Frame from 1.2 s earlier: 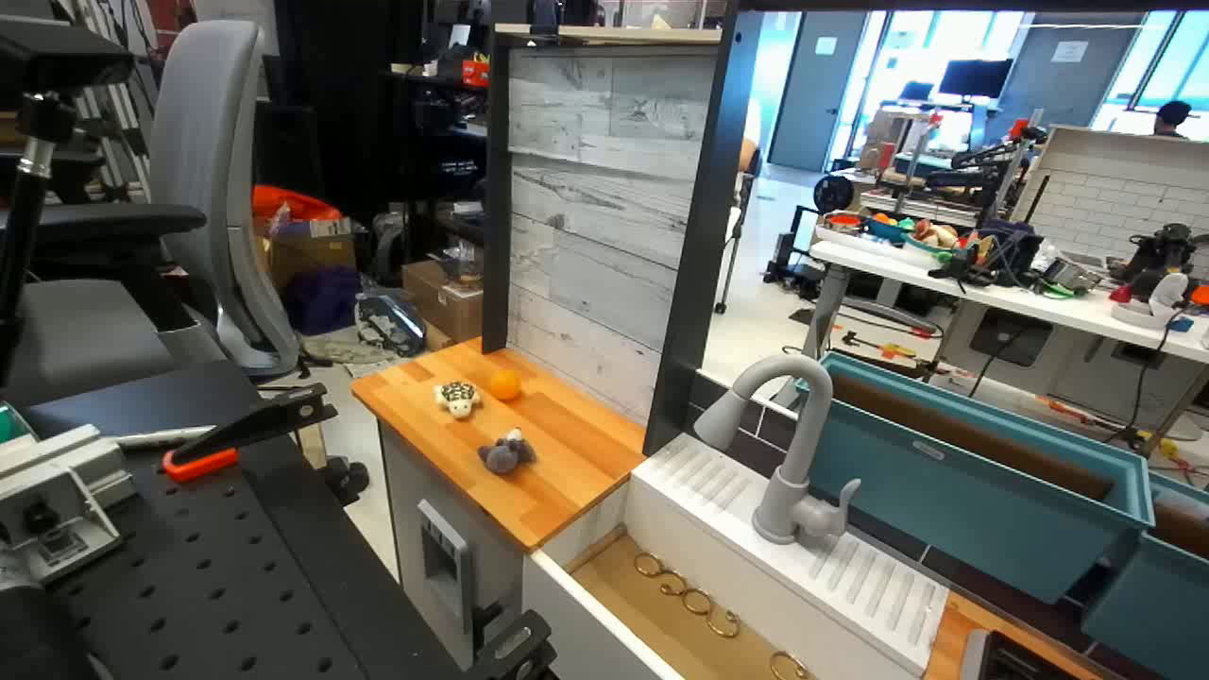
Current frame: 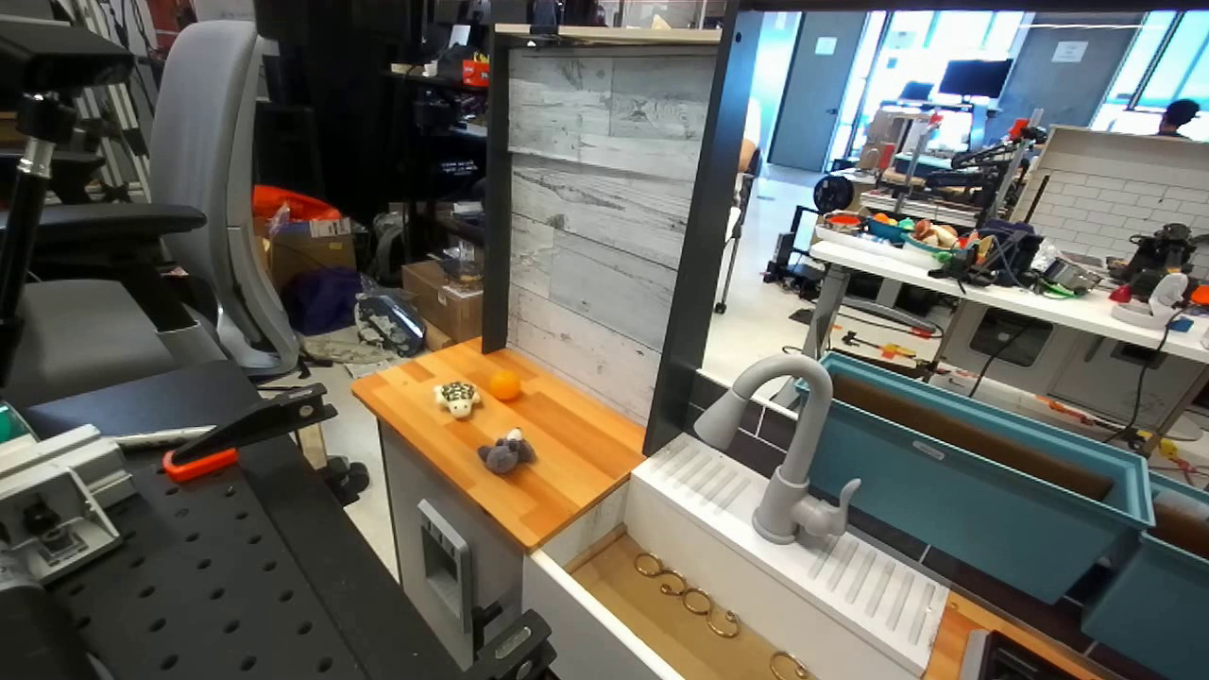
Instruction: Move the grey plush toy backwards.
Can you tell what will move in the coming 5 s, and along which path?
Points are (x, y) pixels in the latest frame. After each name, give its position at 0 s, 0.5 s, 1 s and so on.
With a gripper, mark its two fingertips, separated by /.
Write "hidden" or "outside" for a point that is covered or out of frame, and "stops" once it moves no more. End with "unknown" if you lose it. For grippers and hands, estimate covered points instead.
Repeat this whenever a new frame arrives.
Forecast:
grey plush toy: (506, 453) (506, 453) (506, 453) (506, 453) (506, 453) (506, 453) (506, 453) (505, 451) (506, 439) (531, 385) (559, 385)
gripper: (382, 38)/(288, 41) (493, 189)/(413, 166) (520, 283)/(456, 254) (523, 357)/(468, 327) (530, 409)/(476, 380) (531, 439)/(477, 412) (536, 460)/(483, 434) (530, 474)/(484, 458) (511, 453)/(496, 448) (536, 387)/(528, 386) (561, 395)/(553, 393)

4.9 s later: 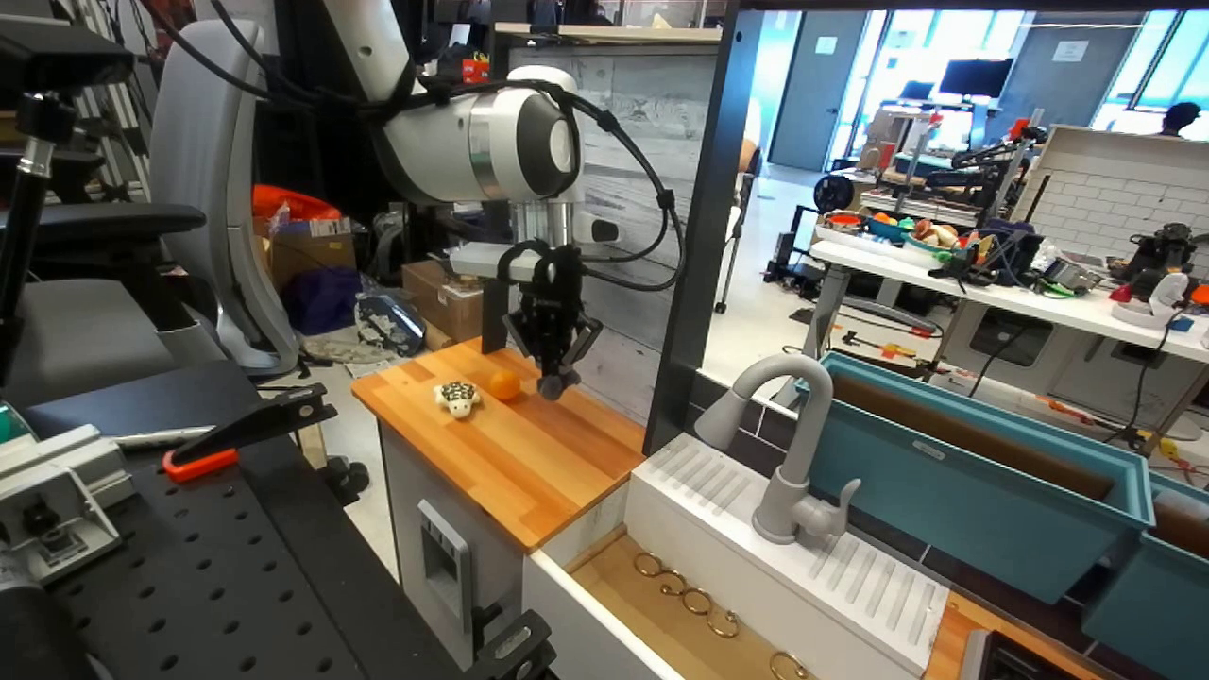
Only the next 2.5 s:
grey plush toy: (555, 382) (570, 404) (571, 422) stops
gripper: (559, 391)/(551, 389) (576, 414)/(568, 413) (584, 427)/(564, 423) (599, 423)/(548, 414) (578, 387)/(525, 370) (500, 357)/(454, 322)

